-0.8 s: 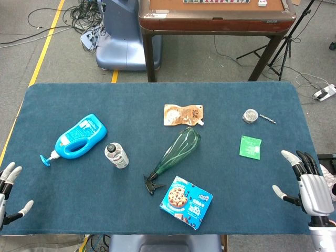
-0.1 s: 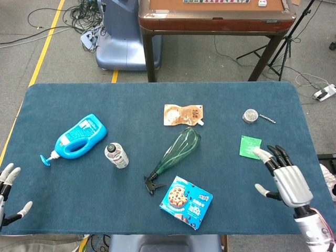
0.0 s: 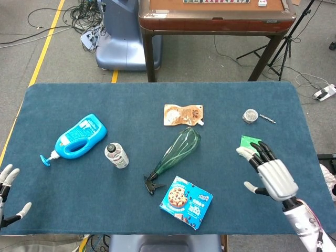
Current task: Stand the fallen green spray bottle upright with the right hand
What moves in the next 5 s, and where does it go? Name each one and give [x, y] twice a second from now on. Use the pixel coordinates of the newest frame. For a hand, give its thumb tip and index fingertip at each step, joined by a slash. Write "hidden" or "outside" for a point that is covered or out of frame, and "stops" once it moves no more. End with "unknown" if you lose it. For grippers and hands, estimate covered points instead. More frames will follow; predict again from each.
green spray bottle: [176, 156] [176, 156] [176, 156] [176, 156] [176, 156] [176, 154] [179, 146] [186, 139] [193, 136] [201, 139] [205, 144]
left robot hand: [30, 204]/[18, 170] [26, 206]/[13, 172] [22, 208]/[8, 174] [20, 209]/[5, 176] [18, 210]/[3, 177] [17, 210]/[1, 177] [17, 210]/[2, 177] [20, 209]/[5, 176] [22, 208]/[8, 175] stops
right robot hand: [245, 183]/[237, 150] [204, 170]/[183, 145] [174, 165]/[157, 149] [164, 168]/[150, 153] [159, 170]/[147, 156] [160, 167]/[149, 157] [167, 158]/[156, 152] [179, 147]/[168, 137] [191, 144]/[183, 130] [202, 143]/[198, 128] [206, 146]/[202, 133]

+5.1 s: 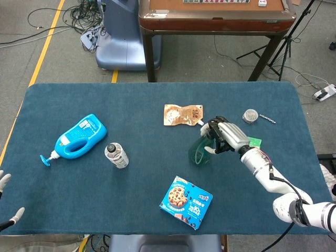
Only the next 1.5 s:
right robot hand: [205, 148]/[201, 134] [207, 155]/[201, 133] [211, 157]/[205, 126] [232, 154]/[228, 124]

